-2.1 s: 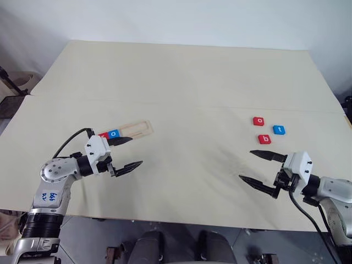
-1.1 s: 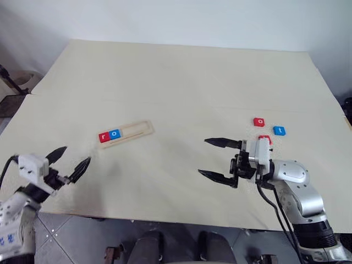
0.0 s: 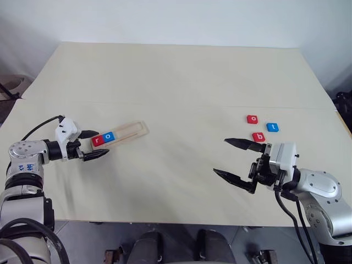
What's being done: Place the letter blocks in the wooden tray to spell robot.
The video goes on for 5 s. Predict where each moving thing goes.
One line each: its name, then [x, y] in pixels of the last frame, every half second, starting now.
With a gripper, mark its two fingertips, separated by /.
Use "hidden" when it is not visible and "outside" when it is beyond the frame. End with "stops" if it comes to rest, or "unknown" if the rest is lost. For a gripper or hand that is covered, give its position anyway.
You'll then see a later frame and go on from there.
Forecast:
wooden tray: [120, 136] [123, 138] [126, 144] [128, 148] [129, 148] [130, 145] [168, 155] [202, 161] [210, 161] stops
red letter r block: [97, 141] [101, 143] [104, 148] [105, 151] [106, 150] [109, 150] [145, 155] [180, 155] [188, 156] [187, 158] [185, 158]
blue letter o block: [108, 137] [112, 139] [115, 145] [117, 148] [117, 148] [120, 146] [157, 153] [192, 157] [199, 157] stops
red letter b block: [259, 137] [260, 137] [260, 137] [260, 137] [259, 137] [260, 137] [265, 140] [264, 139] [265, 140] [263, 139] [261, 138]
red letter o block: [252, 119] [254, 120] [254, 120] [253, 120] [253, 119] [254, 120] [259, 122] [258, 121] [259, 122] [257, 121] [255, 120]
blue letter t block: [272, 127] [274, 128] [274, 128] [273, 128] [273, 128] [273, 128] [279, 130] [279, 130] [279, 130] [278, 130] [275, 129]
left gripper: [100, 133]/[110, 150] [103, 135]/[112, 152] [106, 140]/[115, 158] [107, 143]/[115, 162] [107, 142]/[114, 162] [108, 144]/[114, 161] [146, 147]/[148, 168] [181, 147]/[180, 168] [182, 144]/[182, 165] [165, 140]/[166, 164] [148, 142]/[152, 167]
right gripper: [224, 140]/[213, 169] [223, 138]/[211, 166] [220, 138]/[208, 166] [217, 139]/[206, 167] [216, 140]/[203, 167] [217, 139]/[205, 167] [243, 151]/[230, 177] [274, 167]/[256, 192] [294, 175]/[272, 197] [308, 167]/[281, 184] [302, 142]/[275, 152]

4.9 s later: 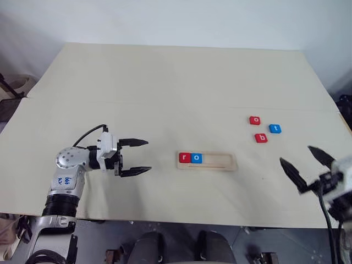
red letter b block: [261, 138] [262, 139] [261, 138] [259, 137] [259, 140] [260, 151] [256, 164] [257, 165] [252, 162] [219, 163] [209, 159]
left gripper: [149, 142]/[152, 168] [145, 139]/[153, 163] [148, 136]/[157, 160] [151, 135]/[159, 160] [153, 135]/[162, 161] [157, 137]/[164, 163] [157, 140]/[164, 165] [165, 147]/[168, 175] [167, 148]/[169, 176] stops
right gripper: [307, 146]/[279, 158] [282, 125]/[259, 130] [279, 127]/[256, 132] [269, 136]/[250, 138] [265, 140]/[251, 141] [272, 150]/[257, 154] [283, 162]/[261, 173] [265, 155]/[255, 174] [253, 156]/[249, 169] [219, 157]/[219, 169] [207, 152]/[208, 165]

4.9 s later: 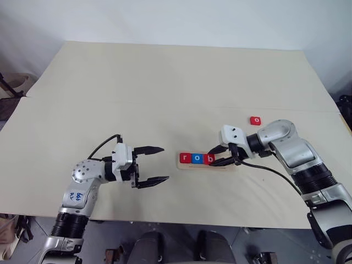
left gripper: [164, 150]/[169, 177] [164, 149]/[170, 176] [165, 148]/[170, 175] [165, 146]/[171, 173] [165, 147]/[170, 174] [163, 145]/[169, 171] [165, 140]/[171, 165] [166, 137]/[172, 162] stops
right gripper: [207, 153]/[208, 165] [206, 148]/[207, 166] [216, 152]/[216, 165] [213, 157]/[213, 161] [234, 156]/[232, 163] [271, 150]/[259, 161] [290, 136]/[269, 143] [291, 128]/[266, 132] [283, 123]/[260, 127] [270, 119]/[249, 122] [263, 124]/[244, 126]

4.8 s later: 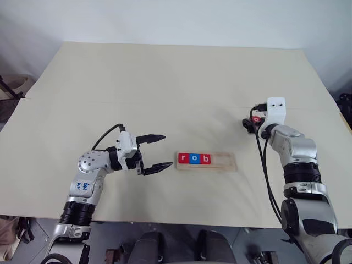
red letter o block: [255, 120] [256, 136] [258, 151] [260, 164] [259, 164] [255, 162] [235, 160] [217, 160] stops
left gripper: [166, 136]/[173, 163] [167, 138]/[174, 165] [169, 140]/[174, 166] [170, 142]/[175, 168] [171, 144]/[174, 170] [168, 146]/[171, 174] [163, 148]/[166, 175] stops
right gripper: [262, 119]/[244, 120] [265, 132]/[244, 134] [268, 146]/[245, 148] [269, 155]/[247, 161] [262, 147]/[255, 168] [252, 156]/[252, 172] [234, 154]/[234, 166] [216, 154]/[216, 166] [218, 151]/[219, 165] [226, 149]/[225, 164] [226, 158]/[226, 160]

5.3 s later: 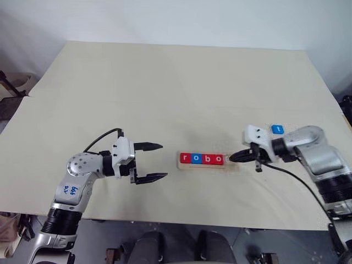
blue letter t block: [277, 129] [281, 131] [279, 130] [277, 129] [276, 131] [259, 160] [256, 162] [257, 162] [250, 157] [239, 156] [231, 159]
right gripper: [229, 158]/[229, 160] [290, 157]/[271, 172] [295, 153]/[277, 161] [287, 136]/[273, 139] [283, 132]/[271, 134] [267, 161]/[254, 163] [272, 154]/[255, 166] [258, 145]/[254, 166] [251, 150]/[250, 163] [239, 150]/[240, 164] [231, 150]/[233, 169]

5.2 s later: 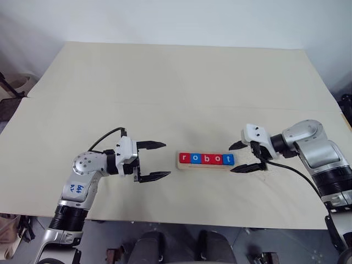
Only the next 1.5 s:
left gripper: [166, 145]/[171, 172] [166, 146]/[171, 173] [165, 145]/[170, 173] [150, 144]/[156, 171]
right gripper: [228, 150]/[230, 170] [234, 153]/[234, 163] [232, 157]/[232, 160] [245, 156]/[243, 173]

